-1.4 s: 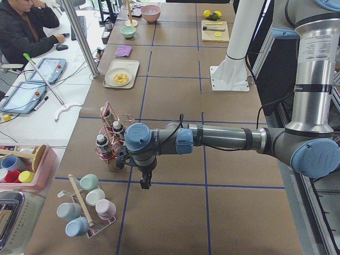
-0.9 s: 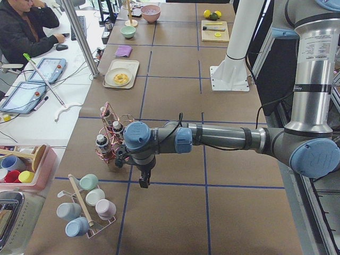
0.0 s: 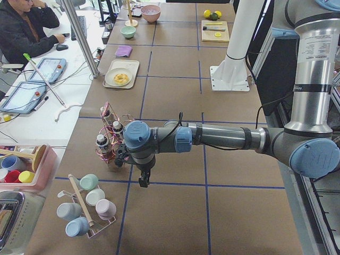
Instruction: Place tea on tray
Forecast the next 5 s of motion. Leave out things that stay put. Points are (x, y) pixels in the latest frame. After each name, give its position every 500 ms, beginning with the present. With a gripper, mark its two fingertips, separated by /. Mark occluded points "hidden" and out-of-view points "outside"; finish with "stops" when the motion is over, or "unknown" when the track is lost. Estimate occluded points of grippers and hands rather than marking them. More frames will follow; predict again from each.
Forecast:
robot's left gripper: (147, 183)/(151, 164) (147, 182)/(151, 163) (146, 180)/(150, 161) (140, 175)/(147, 156) (141, 138)/(148, 122) (138, 124)/(143, 110) (127, 123)/(131, 109) (122, 131)/(125, 117) (121, 129)/(124, 117) (118, 128)/(121, 118) (118, 129)/(121, 119)

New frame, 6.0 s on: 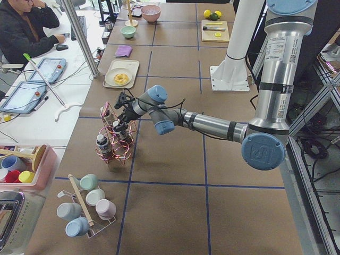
tea bottle with white cap: (123, 133) (123, 133) (123, 133) (123, 133) (122, 132) (122, 130) (120, 128) (119, 126) (125, 114) (130, 103) (140, 92)
robot's left gripper: (115, 129)/(118, 119) (115, 129)/(118, 120) (114, 130)/(117, 121) (114, 128)/(116, 123) (112, 127)/(113, 122) (111, 124)/(113, 119) (112, 121)/(114, 116) (110, 119)/(111, 114) (114, 105)/(116, 100) (120, 92)/(122, 87) (134, 72)/(135, 69)

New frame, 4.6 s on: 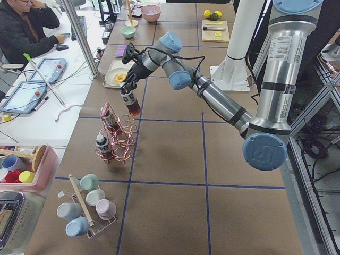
tea bottle with white cap: (131, 102) (141, 90) (152, 79) (163, 67) (165, 66) (166, 65) stops
robot's left gripper: (121, 90)/(122, 85) (136, 71)/(136, 67) (149, 62)/(150, 59) (158, 57)/(158, 54) (159, 57)/(160, 54) (159, 57)/(160, 54) (160, 57)/(162, 48) (157, 54)/(160, 45) (153, 68)/(157, 58) (162, 93)/(166, 83) (162, 110)/(166, 99)
robot's right gripper: outside outside outside outside outside outside outside outside outside (160, 0)/outside (157, 9)/(158, 7)

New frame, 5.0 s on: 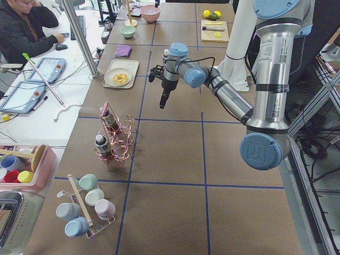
tea bottle with white cap: (167, 64) (167, 64) (167, 64) (167, 64) (167, 64) (167, 64) (167, 64) (167, 64) (167, 64) (165, 62) (162, 60)
robot's left gripper: (162, 109)/(166, 98) (159, 130)/(164, 118) (154, 144)/(160, 131) (154, 147)/(160, 134) stops
robot's right gripper: (157, 9)/(158, 7) (160, 23)/(162, 20) (164, 39)/(166, 34) (168, 49)/(170, 42) (167, 53)/(169, 46) (167, 55)/(168, 49) (167, 55)/(168, 50) stops

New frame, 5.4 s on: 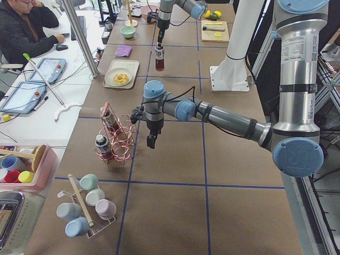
tea bottle with white cap: (159, 58) (140, 50) (128, 49) (125, 51) (123, 53) (123, 55) stops
robot's left gripper: (153, 148)/(159, 135) (152, 147)/(158, 134) (152, 147)/(158, 133) (152, 148)/(158, 134) (152, 148)/(158, 134) (151, 147)/(157, 134) (151, 147)/(157, 134) (151, 147)/(157, 134) (152, 150)/(158, 136) (153, 167)/(157, 150) (157, 186)/(159, 167)
robot's right gripper: (159, 47)/(160, 45) (139, 39)/(140, 36) (124, 36)/(126, 33) (121, 39)/(122, 37) (120, 43)/(121, 40) (120, 44)/(121, 41) (120, 45)/(121, 41) (119, 43)/(121, 36) (132, 32)/(133, 26) (147, 23)/(146, 17) (153, 10)/(152, 5)

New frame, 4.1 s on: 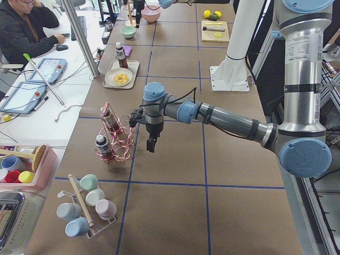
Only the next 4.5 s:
robot's left gripper: (152, 152)/(157, 138) (153, 174)/(157, 156) (157, 187)/(159, 168) (160, 188)/(162, 168) (160, 188)/(162, 168) (160, 187)/(162, 168) (159, 187)/(161, 167) stops
robot's right gripper: (137, 29)/(138, 23) (149, 21)/(148, 15) (155, 7)/(153, 2) (165, 1)/outside (169, 2)/outside (170, 2)/outside (169, 0)/outside outside stops

